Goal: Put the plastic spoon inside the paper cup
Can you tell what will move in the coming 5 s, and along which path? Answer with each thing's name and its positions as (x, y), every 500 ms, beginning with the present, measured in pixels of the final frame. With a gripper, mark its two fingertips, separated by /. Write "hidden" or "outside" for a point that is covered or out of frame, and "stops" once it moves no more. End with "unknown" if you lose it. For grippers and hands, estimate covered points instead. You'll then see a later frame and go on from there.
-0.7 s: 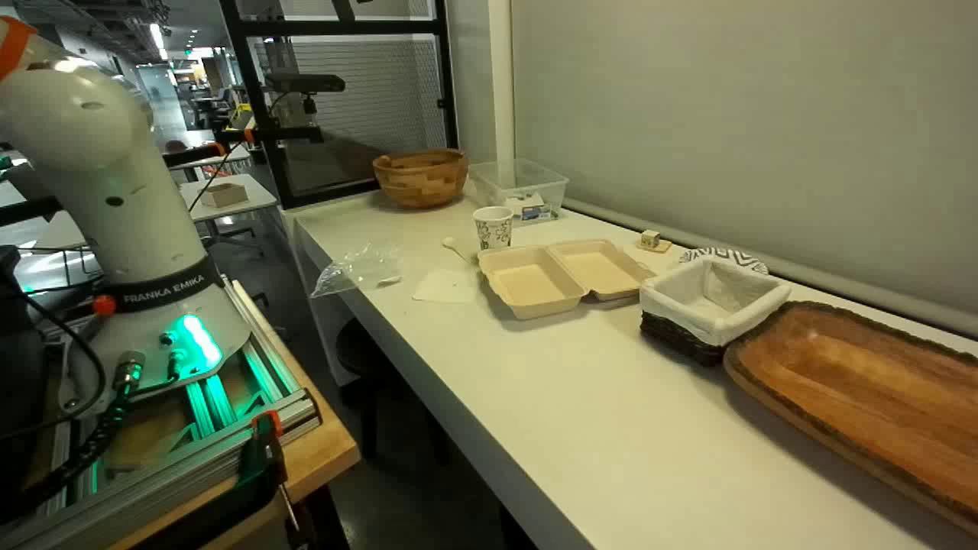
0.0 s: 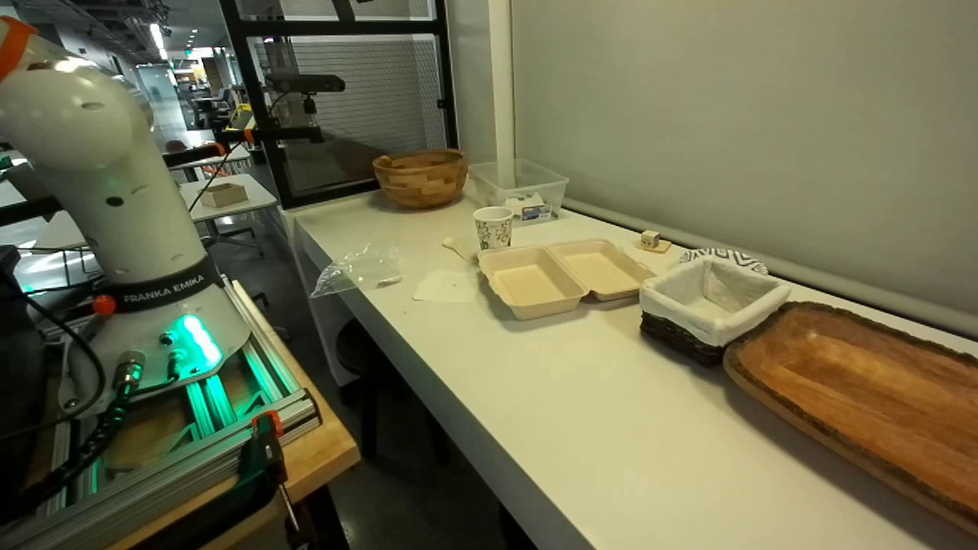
gripper: (369, 1)/(351, 21) (385, 36)/(352, 47) (414, 95)/(369, 95) (429, 141)/(384, 146) (433, 153)/(389, 160) (430, 176)/(386, 180) (441, 201)/(402, 209) (460, 221)/(426, 230) (468, 232)/(437, 242) (472, 243)/(449, 252) (470, 249)/(455, 256)

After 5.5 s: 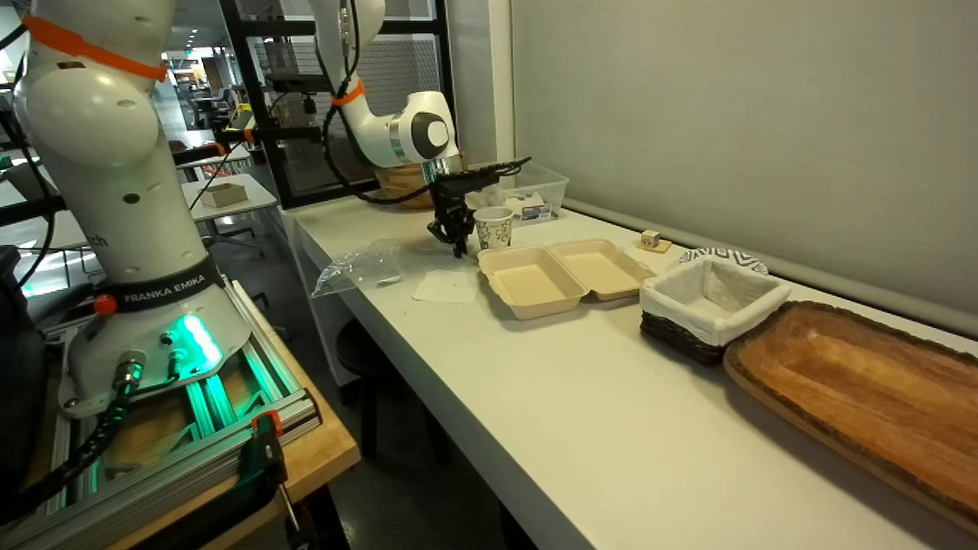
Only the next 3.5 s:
white plastic spoon: (455, 249) (448, 230) (440, 185) (461, 158) (487, 169) (492, 203) (492, 221) (492, 226)
gripper: (463, 253)/(459, 255) (458, 238)/(453, 240) (444, 189)/(439, 190) (476, 131)/(472, 134) (505, 161)/(500, 163) (506, 195)/(501, 197) (513, 201)/(500, 207) (497, 160)/(463, 173)

